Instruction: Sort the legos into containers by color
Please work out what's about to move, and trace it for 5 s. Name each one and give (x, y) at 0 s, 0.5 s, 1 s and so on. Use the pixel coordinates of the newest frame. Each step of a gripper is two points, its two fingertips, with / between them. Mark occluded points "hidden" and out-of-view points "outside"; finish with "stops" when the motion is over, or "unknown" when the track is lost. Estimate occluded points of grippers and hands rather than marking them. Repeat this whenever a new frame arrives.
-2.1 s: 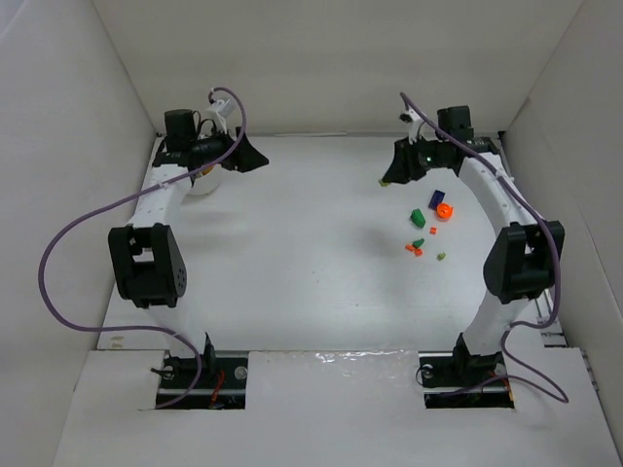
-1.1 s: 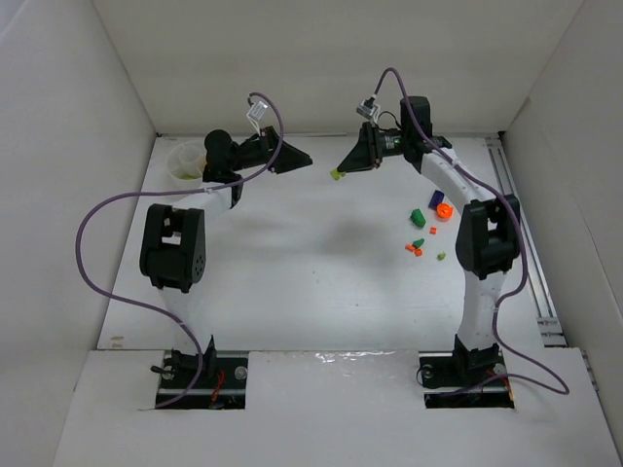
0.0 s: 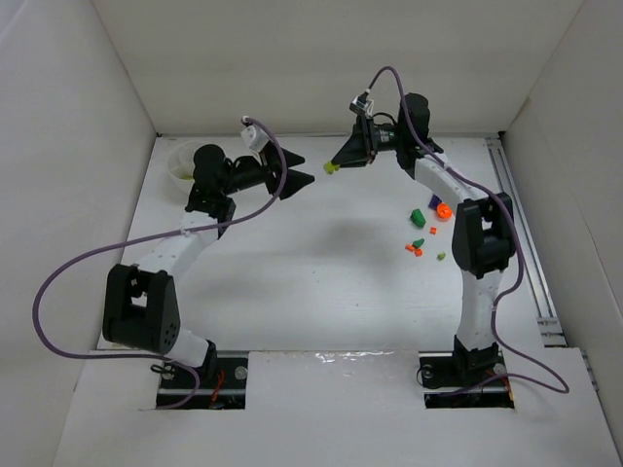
lime green lego brick: (332, 167) (330, 169) (328, 171) (327, 171) (326, 171) (325, 171) hidden hidden (189, 172) (187, 169) (181, 167)
robot's left gripper: (305, 159)/(314, 175) (312, 171)/(322, 187) (317, 163)/(328, 178) (319, 163)/(328, 175) (321, 165)/(328, 175) (321, 168)/(326, 175) (252, 150)/(260, 154) (187, 162)/(195, 160) (177, 167)/(184, 164) (183, 166)/(188, 161) (174, 165)/(179, 159)
robot's right gripper: (331, 162)/(330, 166) (328, 166)/(326, 169) (327, 166)/(325, 170) (326, 167)/(325, 171) (325, 167)/(323, 171) (326, 165)/(323, 173) (382, 150)/(379, 164) (398, 155)/(419, 160) (400, 167)/(423, 169) (399, 166)/(421, 168) (397, 164)/(419, 167)

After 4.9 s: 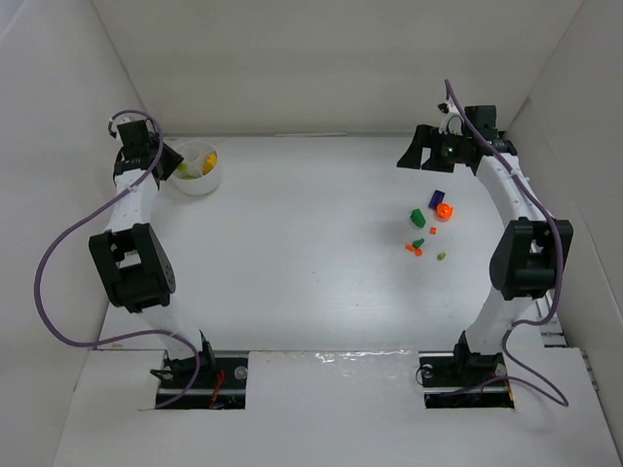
robot's left gripper: (175, 165)/(180, 159) (175, 170)/(180, 164) (179, 169)/(184, 162) (180, 169)/(199, 149) (216, 123)/(250, 124) (234, 138)/(268, 145) (235, 141)/(267, 146) (237, 143)/(269, 148) (238, 145)/(270, 149) stops
robot's right gripper: (398, 164)/(420, 166) (396, 164)/(418, 166) (395, 164)/(417, 166) (396, 166)/(418, 166) (421, 214)/(438, 205) (441, 249)/(454, 240) (434, 258)/(446, 250) (435, 254)/(445, 249) (436, 256)/(445, 251) (439, 257)/(447, 253) (438, 255)/(441, 254)

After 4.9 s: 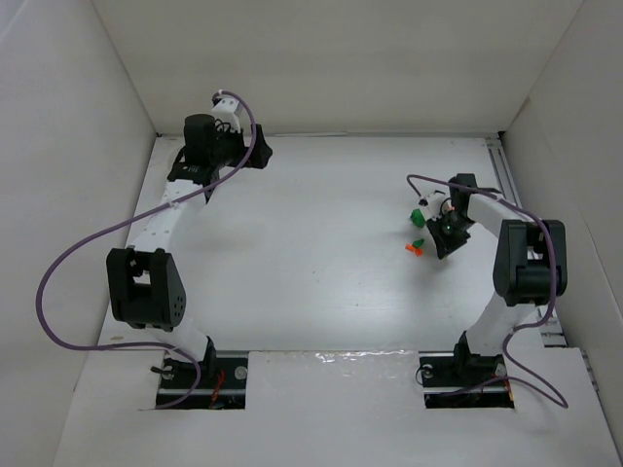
tiny lime green lego piece: hidden hidden hidden hidden hidden hidden hidden hidden hidden (346, 211) (318, 192)
robot's left gripper: (240, 145)/(272, 150) (258, 145)/(284, 156) (303, 179)/(315, 202) (330, 194)/(336, 209) (344, 201)/(350, 217) (339, 202)/(347, 216) (338, 202)/(347, 216) (339, 203)/(346, 215) (343, 207)/(347, 214) (344, 207)/(347, 212) (322, 200)/(326, 204)
robot's right gripper: (441, 257)/(444, 255) (400, 206)/(402, 205) (371, 200)/(372, 200) (356, 199)/(356, 199) (352, 203)/(352, 204) (351, 203)/(350, 204) (347, 208)/(346, 209) (345, 210)/(344, 210) (341, 214)/(340, 214) (344, 210)/(342, 210) (386, 187)/(390, 187)

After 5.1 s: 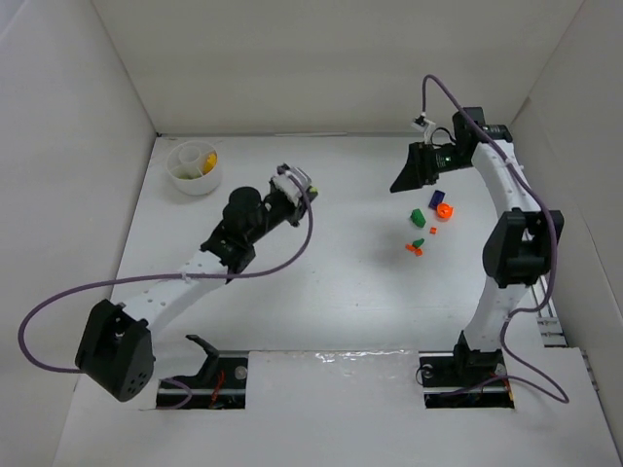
robot's left gripper: (312, 188)/(316, 191) (209, 138)/(214, 138) (191, 163)/(196, 162) (183, 162)/(188, 161) (185, 168)/(190, 166) (185, 169)/(191, 167) (190, 165)/(199, 163) (146, 126)/(176, 120) (142, 141)/(174, 135) (135, 151)/(168, 144) (139, 160)/(172, 153)
robot's right gripper: (390, 190)/(397, 187) (409, 164)/(439, 159) (411, 158)/(440, 156) (408, 159)/(436, 157) (408, 157)/(436, 156) (408, 158)/(435, 156) (408, 158)/(435, 156) (406, 159)/(433, 157) stops

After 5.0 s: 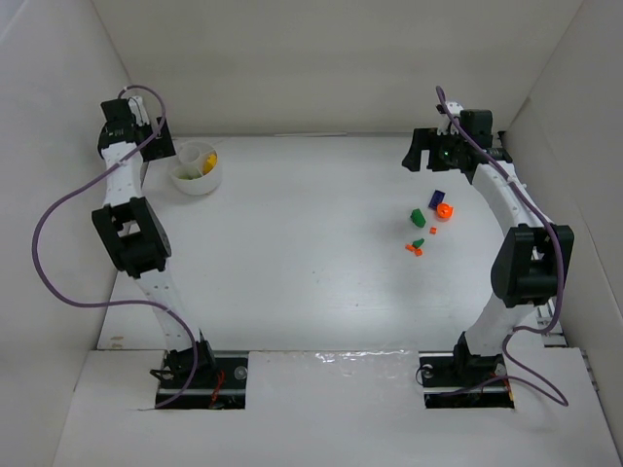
lime green lego brick: (186, 177) (186, 177) (187, 177) (192, 179) (204, 177) (208, 173) (209, 171) (209, 171) (209, 170) (211, 167) (210, 161)
robot's left gripper: (139, 160)/(172, 153) (148, 169)/(180, 163) (143, 171)/(175, 164) (141, 177)/(173, 170) (157, 187)/(187, 182) (165, 181)/(193, 177) (167, 162)/(195, 160) (173, 160)/(201, 158) (178, 167)/(205, 163) (182, 173)/(207, 168) (184, 173)/(209, 169)

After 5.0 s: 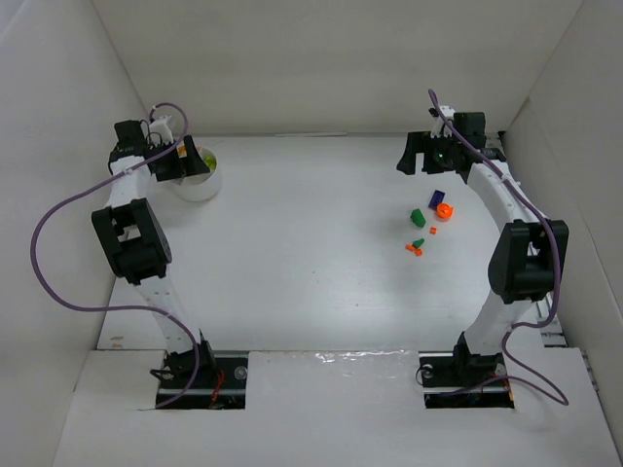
dark green lego brick: (418, 218) (418, 218) (418, 218) (418, 218) (418, 218) (418, 218) (418, 218) (418, 218) (383, 200) (345, 179) (319, 169)
robot's left gripper: (184, 174)/(209, 170) (186, 168)/(212, 166) (174, 155)/(204, 152) (173, 153)/(202, 150) (183, 158)/(214, 156) (231, 142)/(264, 153) (231, 154)/(262, 164) (230, 156)/(262, 165) (235, 162)/(264, 169) (265, 160)/(287, 163) (282, 159)/(298, 159)
robot's right gripper: (398, 166)/(424, 164) (396, 167)/(422, 164) (396, 167)/(422, 164) (396, 167)/(422, 164) (397, 169)/(422, 166) (425, 207)/(445, 204) (421, 220)/(438, 215) (412, 219)/(427, 214) (415, 220)/(421, 218) (346, 180)/(350, 175) (318, 177)/(322, 172)

